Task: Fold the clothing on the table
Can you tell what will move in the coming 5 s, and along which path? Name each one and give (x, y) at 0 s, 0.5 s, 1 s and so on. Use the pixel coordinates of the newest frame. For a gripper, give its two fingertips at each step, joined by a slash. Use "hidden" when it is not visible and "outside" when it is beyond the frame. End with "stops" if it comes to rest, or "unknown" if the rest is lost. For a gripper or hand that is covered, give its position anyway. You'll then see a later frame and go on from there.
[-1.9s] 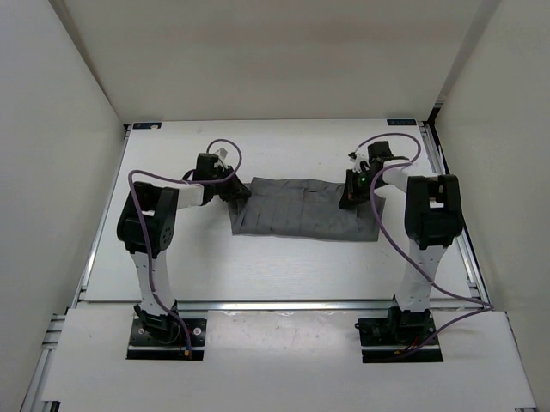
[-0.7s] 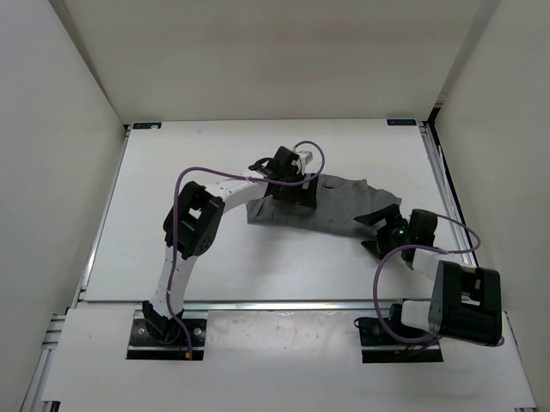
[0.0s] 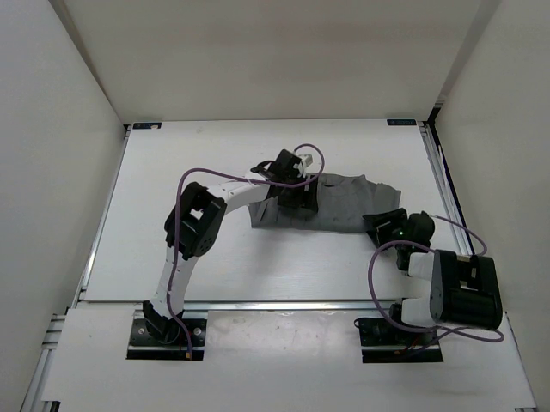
gray pleated skirt: (324, 203) (322, 204) (307, 208) (311, 215) (304, 217) (288, 216) (270, 210) (261, 212) (255, 217) (255, 217) (255, 212)
robot's left gripper: (297, 207)/(316, 210) (296, 210)/(315, 212) (284, 203)/(302, 203) (301, 219)/(317, 216) (311, 222)/(325, 218) (235, 206)/(254, 195) (215, 231)/(235, 217) (213, 230)/(231, 216) (200, 214)/(221, 202) (210, 239)/(230, 227) (199, 240)/(217, 227)
robot's right gripper: (366, 216)/(370, 230) (369, 221)/(369, 221) (348, 193)/(348, 193) (346, 204)/(346, 204) (316, 192)/(316, 192) (299, 200)/(299, 200) (284, 196)/(284, 196) (244, 259)/(241, 236) (283, 210)/(295, 189) (282, 219)/(291, 193) (266, 188)/(276, 163)

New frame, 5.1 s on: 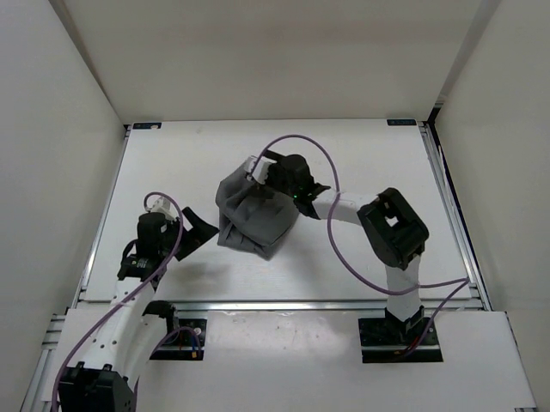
gray pleated skirt: (255, 211) (257, 213) (258, 214) (258, 214) (262, 214) (262, 215) (261, 215) (254, 209) (252, 206) (267, 222) (277, 234)
robot's left gripper: (198, 242)/(216, 229) (201, 240)/(220, 227) (220, 211)/(236, 199) (222, 213)/(238, 199) (242, 197)/(242, 197) (247, 198)/(247, 198) (246, 198)/(246, 198) (237, 192)/(237, 192) (235, 195)/(235, 195) (234, 211)/(234, 211) (247, 225)/(247, 225)
robot's right gripper: (256, 182)/(265, 158) (247, 174)/(261, 150) (285, 196)/(302, 177) (307, 182)/(326, 166) (289, 230)/(300, 206) (270, 252)/(282, 226) (260, 246)/(277, 227) (249, 246)/(266, 226) (257, 235)/(257, 235) (290, 236)/(291, 235) (294, 258)/(312, 233)

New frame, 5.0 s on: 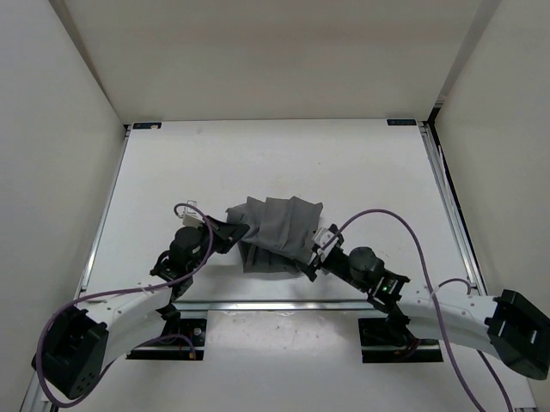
gray pleated skirt: (277, 234) (278, 233) (276, 233) (276, 236) (276, 240) (276, 243) (268, 245) (261, 248) (258, 246) (256, 249) (256, 254)
robot's left gripper: (247, 225)/(247, 225) (250, 223)/(250, 223) (259, 216)/(259, 216) (261, 216)/(261, 216) (259, 217)/(259, 217) (245, 252)/(245, 252) (230, 255)/(230, 238) (228, 255)/(231, 238) (201, 189)/(232, 187) (174, 161)/(185, 159) (227, 263)/(236, 254)
robot's right gripper: (294, 258)/(312, 233) (290, 280)/(301, 252) (277, 260)/(292, 233) (274, 248)/(281, 236) (286, 245)/(287, 243) (294, 260)/(299, 251) (307, 247)/(309, 242) (288, 239)/(296, 219) (284, 237)/(293, 216) (295, 225)/(309, 206) (298, 230)/(310, 212)

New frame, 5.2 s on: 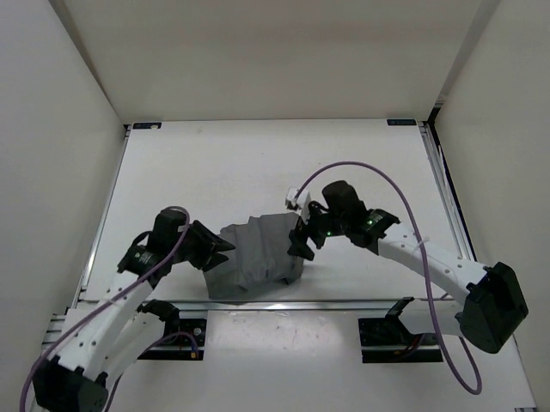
gray pleated skirt: (255, 256) (253, 256) (252, 257) (253, 253) (281, 232) (310, 211) (322, 203) stops
robot's left gripper: (226, 257)/(233, 246) (219, 285)/(227, 266) (225, 290)/(238, 270) (235, 273)/(235, 273) (253, 200)/(253, 200) (337, 200)/(365, 204) (262, 169)/(289, 166) (269, 189)/(293, 194) (262, 184)/(286, 190) (272, 182)/(282, 185) (273, 186)/(282, 188)
robot's right gripper: (288, 251)/(297, 227) (287, 253)/(296, 229) (284, 262)/(287, 236) (285, 260)/(289, 234) (302, 240)/(314, 218) (359, 212)/(386, 213) (360, 212)/(384, 213) (348, 204)/(368, 201) (349, 199)/(368, 196) (353, 192)/(371, 191) (358, 196)/(358, 196)

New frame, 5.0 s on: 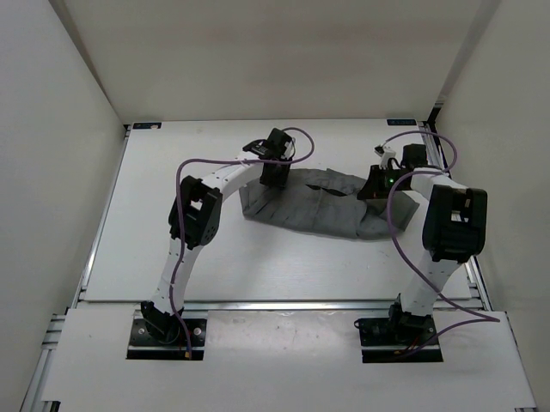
gray pleated skirt: (326, 203) (321, 203) (321, 197) (321, 195) (321, 193) (322, 193) (322, 194) (322, 199) (322, 204) (320, 223) (318, 228)
robot's left gripper: (273, 186)/(282, 188) (268, 193)/(268, 193) (261, 189)/(264, 189) (269, 181)/(287, 180) (272, 194)/(288, 193) (270, 192)/(286, 191) (275, 190)/(288, 189) (273, 194)/(287, 193) (279, 200)/(279, 200) (268, 218)/(272, 218) (261, 220)/(265, 220)
robot's right gripper: (358, 196)/(358, 196) (372, 183)/(372, 183) (366, 173)/(366, 173) (367, 163)/(367, 163) (368, 163)/(368, 163) (371, 162)/(371, 162) (370, 166)/(370, 166) (370, 168)/(370, 168) (374, 175)/(374, 175) (363, 211)/(363, 211) (362, 202)/(362, 202)

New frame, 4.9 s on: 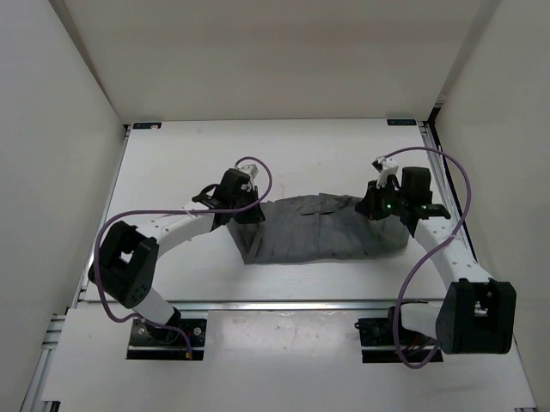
gray pleated skirt: (318, 229) (319, 227) (318, 225) (316, 224) (313, 213) (310, 216) (304, 216) (298, 215) (292, 215) (289, 217) (287, 218)
robot's left gripper: (264, 218)/(264, 218) (257, 218)/(273, 217) (273, 214)/(277, 214) (271, 214)/(271, 214) (258, 203)/(264, 202) (231, 192)/(254, 182) (306, 206)/(329, 211) (273, 212)/(295, 214) (271, 214)/(293, 216) (263, 215)/(285, 217) (278, 195)/(303, 198)
robot's right gripper: (357, 207)/(357, 207) (363, 200)/(363, 200) (362, 200)/(362, 200) (372, 197)/(372, 197) (357, 186)/(358, 185) (373, 190)/(397, 190) (363, 224)/(363, 224) (345, 215)/(345, 215) (332, 209)/(332, 209) (339, 219)/(339, 219) (349, 201)/(359, 216)

